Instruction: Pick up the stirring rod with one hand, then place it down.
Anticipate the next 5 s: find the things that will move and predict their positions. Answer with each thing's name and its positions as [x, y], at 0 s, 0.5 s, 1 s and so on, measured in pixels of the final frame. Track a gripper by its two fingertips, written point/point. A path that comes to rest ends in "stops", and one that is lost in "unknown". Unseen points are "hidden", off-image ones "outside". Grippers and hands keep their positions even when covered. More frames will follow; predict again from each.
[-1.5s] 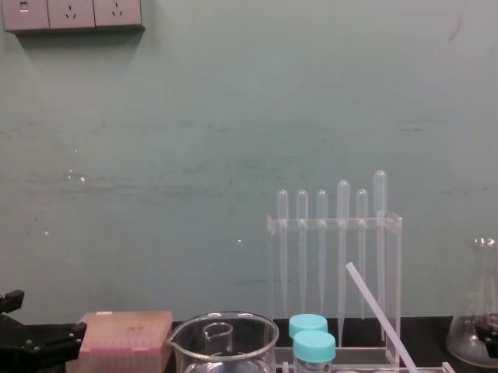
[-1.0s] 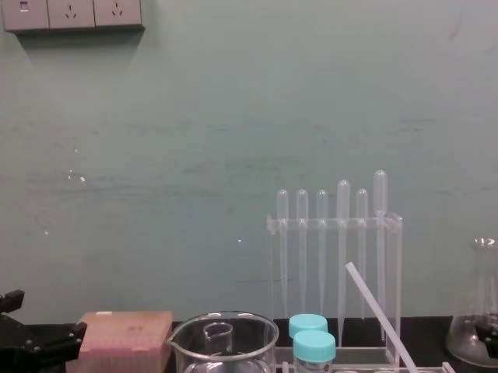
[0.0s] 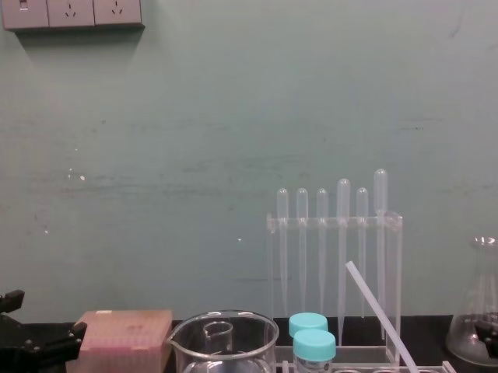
white stirring rod: [405, 357] [405, 357] [405, 357] [405, 357] [405, 357] [405, 357] [406, 357] [407, 357] [409, 346] [407, 290] [421, 227]
right black gripper: [479, 331]/[496, 306] [444, 304]/[471, 276] [408, 277]/[445, 247] [373, 249]/[418, 217] [363, 280]/[406, 253] [354, 310]/[394, 289] [351, 325]/[383, 312] [361, 321]/[377, 314] [369, 307]/[375, 303] [370, 243]/[376, 239] [391, 178]/[399, 173]

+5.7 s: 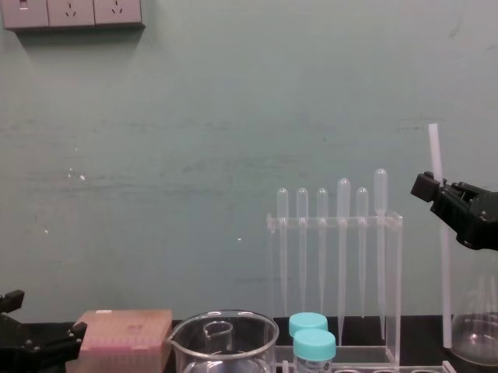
white stirring rod: [444, 235] [443, 234] [443, 232] [443, 232] [443, 232] [443, 232] [443, 232] [443, 232] [443, 232] [433, 262] [423, 292]
right black gripper: [417, 188]/[425, 182] [416, 185]/[423, 180] [415, 184]/[423, 179] [415, 184]/[423, 179] [415, 184]/[423, 179] [415, 184]/[423, 179] [415, 184]/[423, 179] [415, 184]/[423, 178] [416, 183]/[423, 178] [403, 216]/[410, 210] [390, 248]/[397, 242]

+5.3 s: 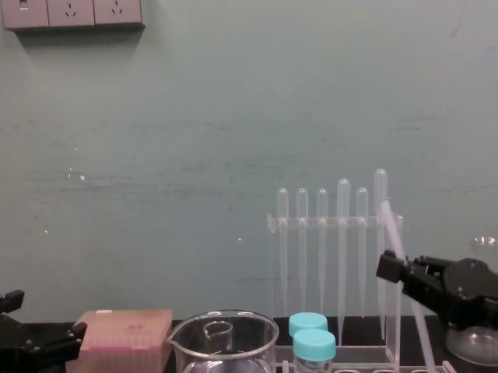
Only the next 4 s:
white stirring rod: [417, 309] [412, 321] [407, 333] [406, 342] [407, 350] stops
right black gripper: [382, 267]/[389, 261] [376, 280]/[383, 274] [370, 293]/[377, 286] [365, 286]/[378, 274] [360, 265]/[384, 244] [384, 229]/[419, 210] [437, 240]/[479, 226] [457, 305]/[496, 283] [455, 300]/[496, 278]

